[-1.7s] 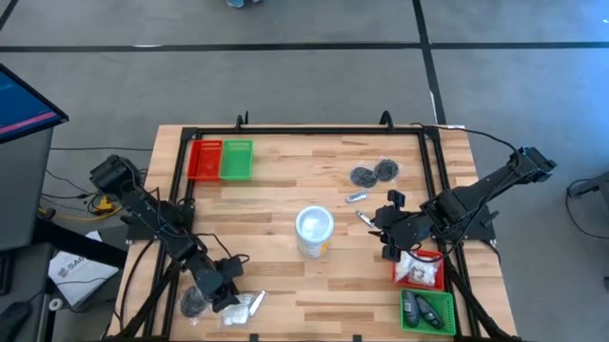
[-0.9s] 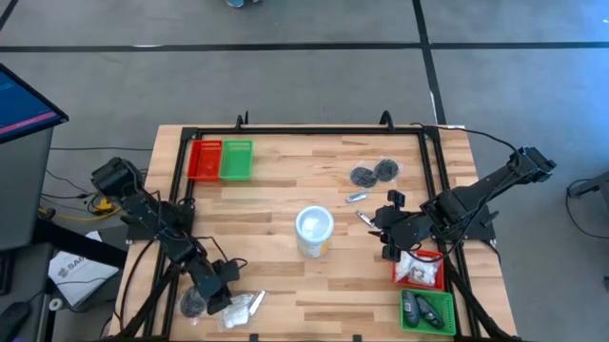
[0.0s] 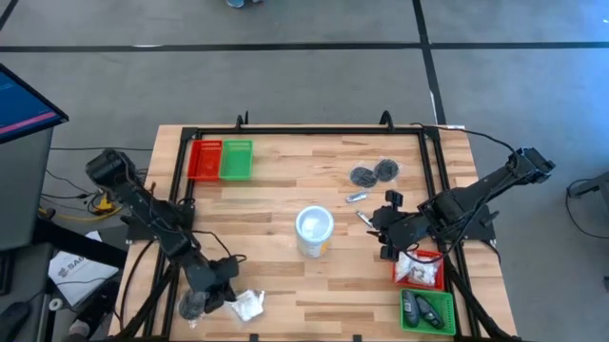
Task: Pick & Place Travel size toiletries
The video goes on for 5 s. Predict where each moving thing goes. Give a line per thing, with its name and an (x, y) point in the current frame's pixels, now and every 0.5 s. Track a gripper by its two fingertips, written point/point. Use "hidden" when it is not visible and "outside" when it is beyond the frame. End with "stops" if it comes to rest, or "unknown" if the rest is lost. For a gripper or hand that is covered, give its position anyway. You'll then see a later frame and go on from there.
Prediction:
white item in clear plastic bag: (246, 304) (262, 270) (275, 236) (287, 211) (303, 201) (307, 197) (317, 196) (325, 196) (355, 208) (383, 219) (409, 230)
robot's left gripper: (236, 301)/(236, 301) (251, 274)/(251, 274) (264, 237)/(264, 237) (275, 214)/(275, 214) (295, 202)/(295, 202) (298, 200)/(298, 200) (309, 202)/(309, 202) (308, 197)/(309, 200) (308, 205)/(308, 210) stops
robot's right gripper: (367, 231)/(368, 222) (360, 233)/(361, 224) (344, 226)/(345, 217) (329, 211)/(330, 202) (325, 209)/(327, 198) (324, 206)/(325, 195) (323, 201)/(324, 196) (327, 200)/(328, 199) (359, 211)/(359, 211) (395, 222)/(395, 222) (416, 231)/(416, 231)

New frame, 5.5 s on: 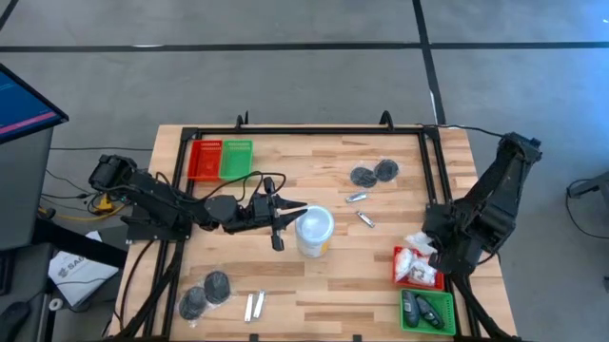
white item in clear plastic bag: (421, 243) (424, 253) (425, 257) (425, 261) (425, 263) (424, 264) (423, 265) (425, 265) stops
robot's right gripper: (430, 243)/(430, 243) (434, 251)/(434, 251) (435, 259)/(435, 259) (434, 265)/(434, 265) (436, 266)/(436, 266) (429, 269)/(429, 268) (426, 266)/(428, 262) (429, 275)/(432, 264) (430, 259)/(434, 249) (405, 238)/(409, 228) (376, 226)/(382, 217)

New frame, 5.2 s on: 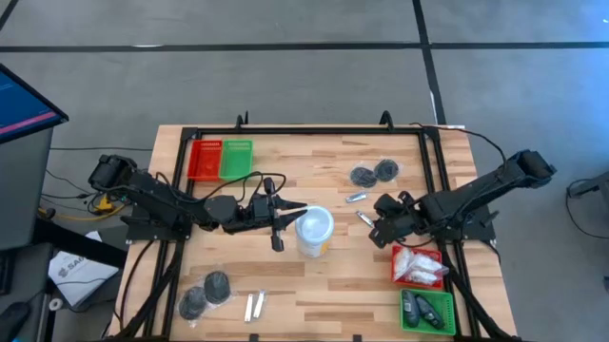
small wrapped silver toiletry: (365, 219) (365, 219) (365, 219) (364, 219) (363, 221) (361, 216) (354, 203) (339, 191) (329, 194) (315, 192) (301, 193)
robot's left gripper: (307, 206)/(308, 210) (307, 206)/(308, 210) (307, 206)/(308, 210) (307, 206)/(308, 210) (307, 206)/(308, 210) (307, 206)/(308, 210) (307, 205)/(308, 209) (308, 196)/(309, 200) (310, 193)/(311, 197) (311, 185)/(312, 195) (311, 187)/(312, 198)
robot's right gripper: (373, 222)/(379, 214) (368, 220)/(373, 214) (366, 223)/(371, 218) (364, 227)/(369, 221) (366, 226)/(368, 224) (364, 225)/(365, 223) (359, 205)/(361, 203) (343, 196)/(344, 194) (332, 197)/(333, 194) (317, 197)/(318, 194) (304, 196)/(305, 193)

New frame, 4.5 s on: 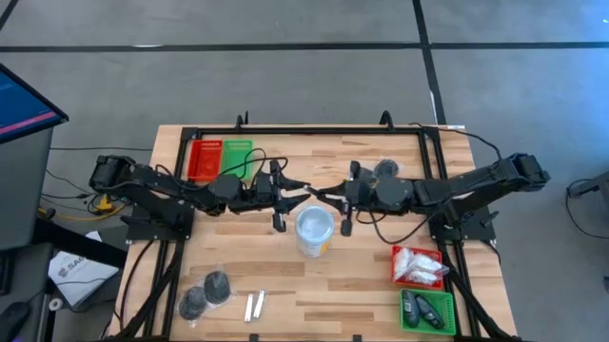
small wrapped silver toiletry: (315, 192) (301, 193) (300, 193) (299, 189) (260, 158) hidden hidden hidden hidden hidden (216, 164)
robot's left gripper: (311, 185)/(312, 195) (311, 187)/(312, 198) (312, 194)/(312, 196) (306, 187)/(307, 189) (263, 153)/(265, 155) (244, 136)/(246, 137) (224, 137)/(226, 137) (212, 144)/(214, 144) (213, 151)/(215, 152) stops
robot's right gripper: (317, 197)/(318, 194) (304, 196)/(305, 193) (305, 197)/(305, 194) (306, 199)/(308, 189) (307, 199)/(309, 187) (309, 201)/(310, 188) (309, 201)/(311, 189) stops

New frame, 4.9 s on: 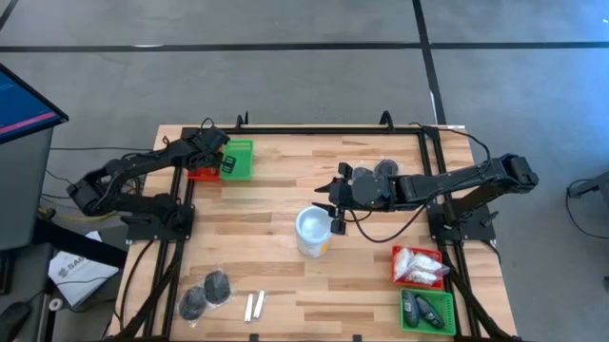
robot's left gripper: (211, 155)/(215, 156) (215, 152)/(219, 154) (236, 172)/(239, 176) (245, 203)/(247, 206) (241, 237)/(243, 241) (239, 264)/(241, 268) (243, 284)/(246, 287) (248, 298)/(251, 301) (249, 304)/(252, 307) (246, 304)/(251, 308) (244, 300)/(252, 304)

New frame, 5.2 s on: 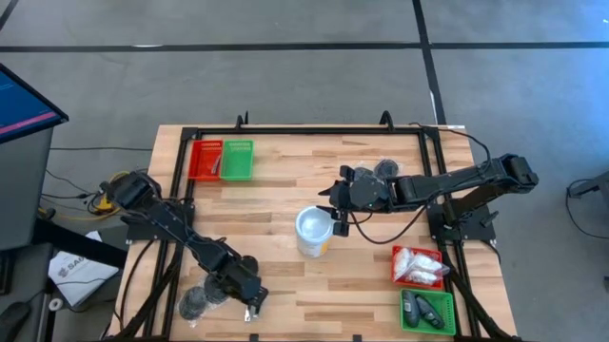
small wrapped silver toiletry: (249, 308) (249, 308) (246, 308) (247, 281) hidden (241, 235) (234, 209) hidden hidden (211, 211) (211, 213)
robot's left gripper: (243, 301)/(251, 305) (244, 304)/(251, 307) (244, 302)/(245, 302) (243, 282)/(244, 282) (239, 257)/(240, 257) (239, 235)/(239, 235) (232, 210)/(232, 210) (219, 191)/(219, 191) (204, 172)/(204, 172) (210, 172)/(210, 172) (210, 208)/(212, 209)

